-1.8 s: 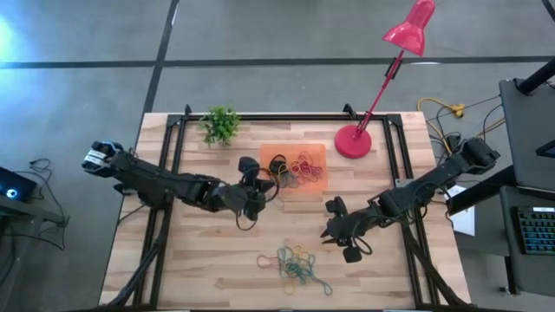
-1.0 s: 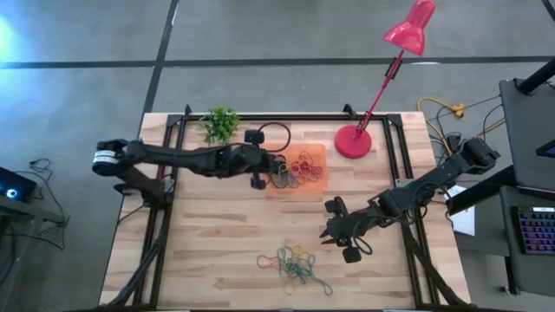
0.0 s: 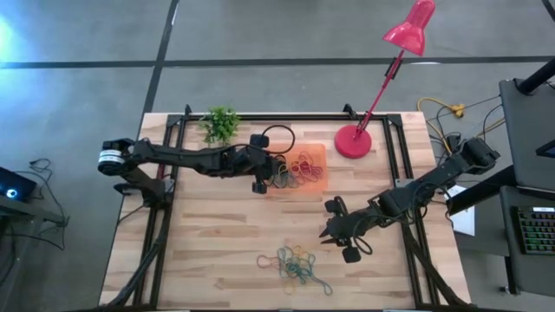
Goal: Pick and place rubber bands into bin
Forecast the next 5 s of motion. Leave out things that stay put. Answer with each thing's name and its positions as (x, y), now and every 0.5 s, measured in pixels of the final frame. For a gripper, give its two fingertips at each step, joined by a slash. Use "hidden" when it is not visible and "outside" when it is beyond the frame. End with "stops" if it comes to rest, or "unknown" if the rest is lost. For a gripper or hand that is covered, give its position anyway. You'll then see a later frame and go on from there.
blue-grey rubber band: (318, 277) (318, 277) (318, 277) (318, 277) (318, 277) (318, 277) (318, 277) (318, 277) (315, 269) (305, 233) (302, 179)
robot's left gripper: (278, 159)/(277, 166) (276, 162)/(276, 170) (267, 210)/(264, 218) (268, 235)/(264, 243) (262, 234)/(258, 242) (261, 234)/(257, 241) (262, 233)/(258, 241) (261, 233)/(257, 241) (261, 233)/(258, 240) (264, 227)/(261, 235) (265, 227)/(262, 235)
robot's right gripper: (321, 242)/(320, 238) (321, 242)/(320, 238) (321, 241)/(320, 237) (319, 245)/(318, 241) (306, 265)/(303, 259) (302, 260)/(300, 254) (301, 262)/(299, 257) (299, 264)/(298, 262) (303, 256)/(303, 256) (301, 220)/(301, 220) (300, 162)/(300, 162)

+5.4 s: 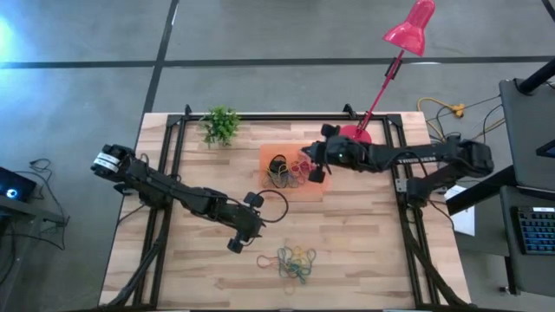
teal rubber band: (284, 262) (284, 262) (284, 262) (284, 262) (284, 262) (284, 262) (285, 262) (286, 262) (285, 251) (279, 217) (280, 181)
grey-green rubber band: (294, 266) (294, 266) (294, 266) (294, 266) (294, 266) (294, 266) (294, 266) (294, 266) (293, 261) (290, 252) (290, 250)
robot's left gripper: (265, 227)/(262, 235) (266, 227)/(263, 235) (270, 236)/(266, 244) (277, 244)/(272, 251) (282, 246)/(278, 253) (282, 247)/(277, 254) (284, 248)/(280, 254) (282, 250)/(282, 250) (279, 241)/(279, 241) (279, 208)/(279, 208) (279, 164)/(279, 164)
robot's right gripper: (302, 150)/(302, 150) (300, 162)/(300, 160) (299, 180)/(299, 171) (305, 214)/(302, 207) (309, 232)/(307, 226) (310, 234)/(308, 229) (310, 235)/(308, 231) stops

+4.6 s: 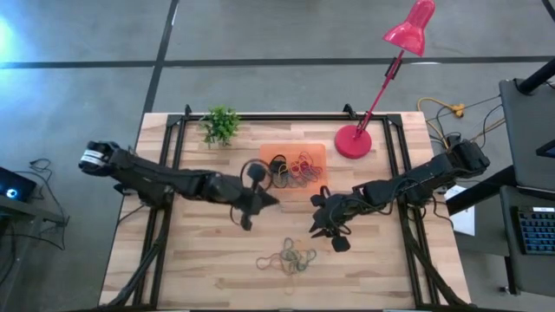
teal rubber band: (277, 210) (280, 174) stops
robot's left gripper: (279, 200)/(279, 200) (279, 158)/(279, 158) (282, 153)/(282, 153) (283, 154)/(283, 154) (286, 151)/(286, 151) (282, 155)/(282, 155) (283, 158)/(283, 158) (277, 145)/(278, 147) (274, 196)/(273, 198) (260, 226)/(259, 228) (256, 229)/(255, 231)
robot's right gripper: (311, 237)/(310, 234) (311, 236)/(309, 233) (310, 236)/(309, 232) (310, 236)/(309, 232) (310, 234)/(308, 231) (309, 234)/(308, 231) (309, 234)/(308, 231) (309, 234)/(308, 231) (305, 243)/(303, 240) (295, 257)/(292, 252) (290, 254)/(287, 248)

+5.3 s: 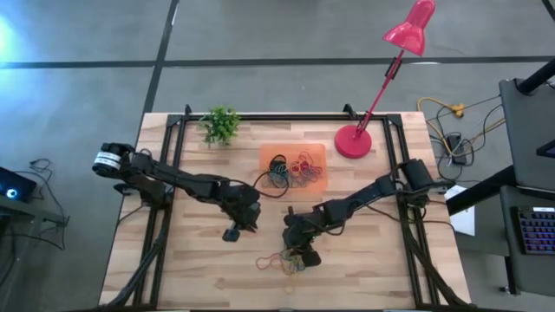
robot's right gripper: (289, 256)/(287, 250) (291, 253)/(291, 252) (291, 251)/(291, 251) (293, 250)/(293, 250) (296, 246)/(296, 245) (294, 248)/(293, 244) (291, 250)/(288, 244) (289, 253)/(287, 249) (290, 252)/(289, 249) (289, 248)/(289, 248) (291, 245)/(291, 245)

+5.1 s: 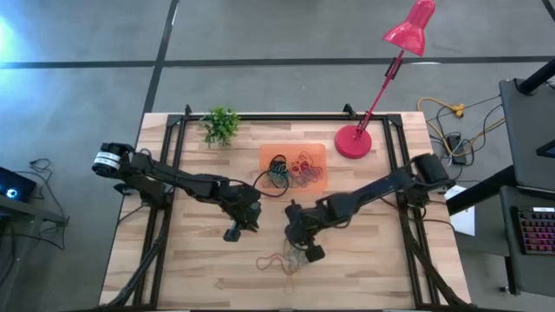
teal rubber band: (297, 252) (299, 236) (301, 221) (303, 221) (303, 217) (299, 183) (297, 170) stops
grey-green rubber band: (291, 248) (296, 235) (301, 222) (305, 222) (309, 225) stops
robot's left gripper: (257, 229)/(256, 231) (257, 229)/(256, 231) (258, 227)/(257, 229) (265, 227)/(264, 229) (267, 226)/(266, 229) (271, 225)/(270, 227) (272, 225)/(271, 227) (274, 222)/(273, 225) (274, 222)/(273, 225) (274, 222)/(273, 225) (270, 230)/(269, 232)
robot's right gripper: (291, 243)/(291, 243) (289, 229)/(289, 229) (298, 215)/(298, 215) (304, 226)/(304, 226) (299, 211)/(299, 211) (297, 161)/(297, 161) (301, 151)/(301, 151) (302, 144)/(302, 144) (305, 152)/(305, 146) (315, 191)/(314, 185) (319, 221)/(317, 217)

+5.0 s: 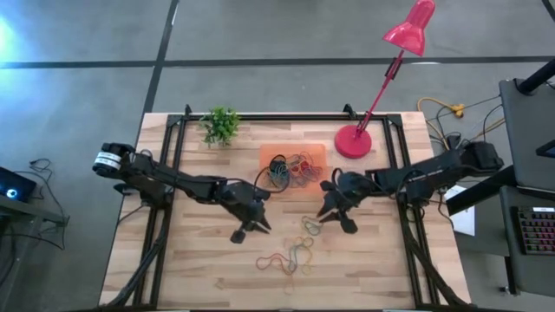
red rubber band: (273, 263) (273, 263) (273, 263) (273, 263) (273, 263) (274, 263) (276, 262) (279, 259) (283, 250) (285, 236) (284, 207)
robot's left gripper: (270, 230)/(269, 232) (269, 253)/(267, 255) (281, 260)/(279, 262) (282, 262)/(280, 264) (283, 263)/(281, 265) (283, 263)/(282, 265) (284, 261)/(284, 261) (287, 261)/(287, 261) (289, 250)/(289, 250) (289, 230)/(289, 230) (288, 186)/(288, 186)
robot's right gripper: (319, 221)/(317, 217) (315, 227)/(314, 224) (317, 234)/(315, 230) stops

